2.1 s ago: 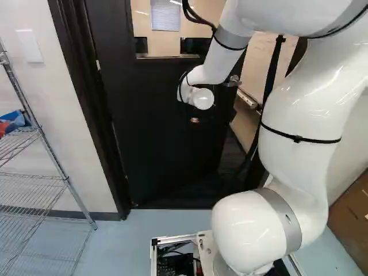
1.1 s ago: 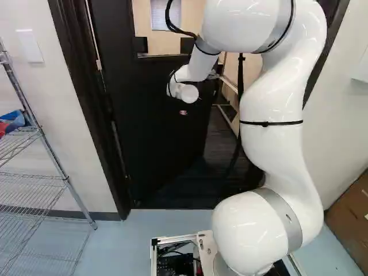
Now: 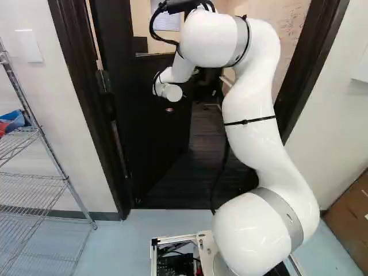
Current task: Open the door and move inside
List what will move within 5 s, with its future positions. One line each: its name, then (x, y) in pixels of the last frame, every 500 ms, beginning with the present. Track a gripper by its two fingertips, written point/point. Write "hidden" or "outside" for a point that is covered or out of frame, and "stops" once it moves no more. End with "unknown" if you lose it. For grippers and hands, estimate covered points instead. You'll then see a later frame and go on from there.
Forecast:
dark door with window: (144, 92) (140, 92) (135, 92) (130, 92) (122, 93) (115, 94) (109, 96) stops
robot's right gripper: (162, 87)/(180, 93) (154, 87)/(172, 92) (146, 87)/(165, 91) (138, 88)/(157, 90) (129, 88)/(149, 89) (128, 88)/(148, 89) (134, 88)/(153, 89) (141, 88)/(160, 90) (149, 89)/(168, 90) (156, 90)/(175, 91) (163, 91)/(182, 92)

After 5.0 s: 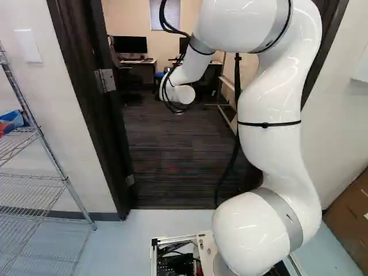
robot's right gripper: (163, 91)/(182, 92) (168, 93)/(187, 93) (171, 95)/(191, 93) (176, 98)/(196, 95) (182, 100)/(202, 96) (182, 101)/(203, 97) (183, 104)/(205, 101) (185, 111)/(208, 109) (188, 119)/(212, 117) (190, 124)/(215, 123) (190, 125)/(215, 124)

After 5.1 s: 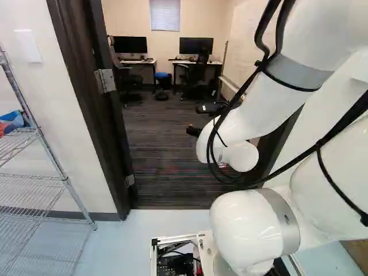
dark door with window: (108, 97) (107, 97) (106, 99) (101, 104) (95, 110) (86, 117) (75, 128) (62, 139) (49, 149) (41, 160) (42, 162)

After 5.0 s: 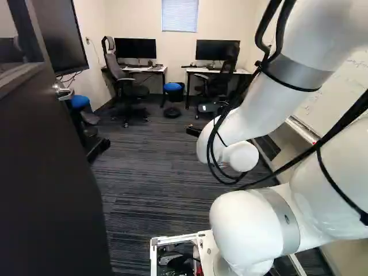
dark door with window: (42, 162) (43, 162) (44, 163) (41, 168) (32, 181) (28, 203) (24, 226) (18, 248) (11, 264) hidden hidden

